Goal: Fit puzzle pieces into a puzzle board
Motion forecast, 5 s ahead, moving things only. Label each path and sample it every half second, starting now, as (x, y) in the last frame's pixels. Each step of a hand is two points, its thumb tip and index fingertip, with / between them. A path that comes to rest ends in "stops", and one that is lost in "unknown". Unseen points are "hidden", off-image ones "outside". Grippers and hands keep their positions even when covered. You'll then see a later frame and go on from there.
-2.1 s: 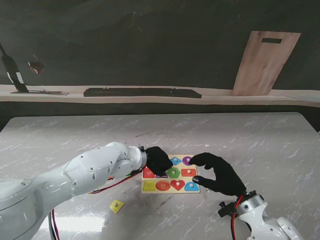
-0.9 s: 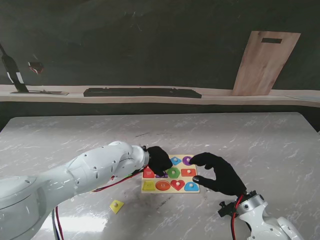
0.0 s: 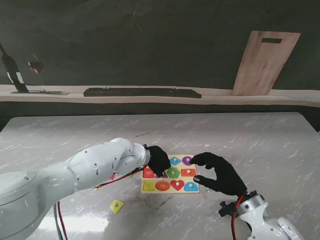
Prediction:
green pentagon piece: (129, 173) (129, 173) (129, 173) (129, 173) (129, 173) (129, 173) (129, 173) (129, 173) (129, 173) (131, 169) (141, 161)
left robot hand: (161, 176)/(165, 171) (162, 181)/(163, 172) (160, 177)/(161, 165) (146, 170)/(149, 160) (129, 172)/(132, 163) (125, 174)/(128, 166) (125, 175)/(129, 168) (126, 174)/(129, 169) (127, 173)/(129, 169) (130, 170)/(132, 165) (139, 161)/(142, 157)

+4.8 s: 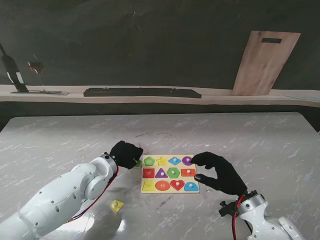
green pentagon piece: (137, 164) (149, 155) (150, 159) stops
left robot hand: (135, 164)/(138, 160) (147, 156)/(150, 151) (150, 160)/(153, 155) (148, 161)/(151, 157) (148, 162)/(151, 158) (148, 162)/(151, 158) (148, 162)/(151, 158) (151, 164)/(151, 158) (156, 165)/(152, 154) (156, 160)/(151, 148) (136, 161)/(131, 149)
right robot hand: (195, 177)/(191, 161) (195, 176)/(191, 161) (195, 176)/(191, 161) (196, 176)/(192, 161) (196, 176)/(192, 161) (196, 176)/(192, 161) (196, 176)/(192, 161) (196, 176)/(192, 161) (196, 176)/(192, 161) (196, 176)/(192, 161) (189, 180)/(185, 161)

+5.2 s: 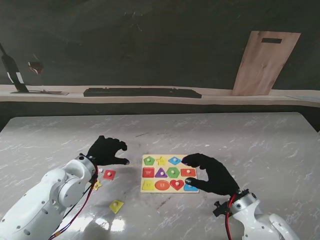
yellow star piece: (96, 185) (96, 185) (96, 185) (96, 185) (96, 185) (96, 185) (96, 184) (99, 182) (112, 169) (129, 158) (147, 153)
left robot hand: (129, 162)/(125, 149) (107, 170)/(107, 160) (96, 182)/(99, 172) (94, 185)/(97, 176) (94, 187)/(98, 179) (94, 186)/(98, 179) (94, 186)/(98, 180) (97, 183)/(100, 178) (111, 170)/(113, 166) (128, 159)/(130, 155) (146, 154)/(148, 150)
right robot hand: (186, 181)/(182, 161) (186, 183)/(183, 163) (183, 184)/(180, 165) (182, 183)/(180, 165) (182, 183)/(180, 164) (183, 183)/(180, 164) (183, 182)/(180, 164) (183, 182)/(181, 164) (184, 181)/(182, 163) (188, 180)/(185, 161) (192, 178)/(189, 159)

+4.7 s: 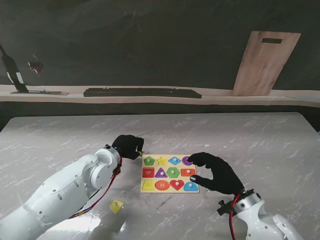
yellow star piece: (139, 153) (153, 153) (159, 155) (162, 159) stops
left robot hand: (138, 155)/(140, 151) (152, 154)/(154, 150) (157, 157)/(160, 152) (160, 161)/(162, 156) (161, 163)/(163, 157) stops

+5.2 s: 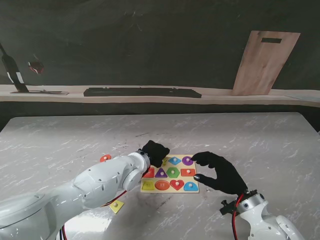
left robot hand: (161, 164)/(163, 157) (161, 164)/(163, 157) (161, 164)/(163, 157) (161, 164)/(163, 157) (163, 164)/(164, 155) (165, 159)/(162, 147) (156, 152)/(150, 141) (130, 159)/(127, 147) (115, 169)/(115, 159) (108, 177)/(111, 169) (107, 179)/(110, 172)
right robot hand: (194, 177)/(191, 159) (194, 177)/(191, 159) (194, 177)/(191, 159) (194, 177)/(191, 159) (194, 177)/(191, 159) (194, 177)/(191, 159) (191, 179)/(188, 161) (185, 180)/(181, 163) (183, 182)/(181, 165) (181, 182)/(179, 166) (180, 182)/(179, 166)

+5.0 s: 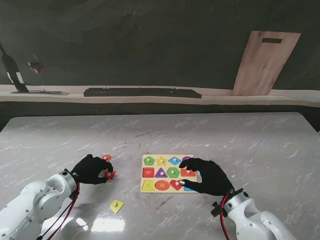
red square piece: (110, 175) (110, 175) (109, 175) (108, 174) (107, 175) (107, 175) (106, 176) (110, 173) (124, 171) (139, 169) (147, 170)
left robot hand: (107, 179)/(110, 172) (108, 181)/(110, 173) (107, 180)/(110, 174) (106, 178)/(110, 173) (106, 178)/(109, 173) (106, 179)/(110, 173) (105, 179)/(108, 174) (108, 176)/(112, 171) (122, 174)/(126, 169) (137, 173)/(141, 167) (146, 172)/(149, 167)
right robot hand: (180, 182)/(179, 166) (179, 182)/(179, 166) (179, 182)/(179, 166) (179, 182)/(179, 167) (179, 182)/(179, 167) (180, 182)/(179, 167) (181, 182)/(181, 168) (181, 182)/(179, 168) (184, 181)/(181, 166) (188, 178)/(185, 163) (190, 178)/(186, 163)

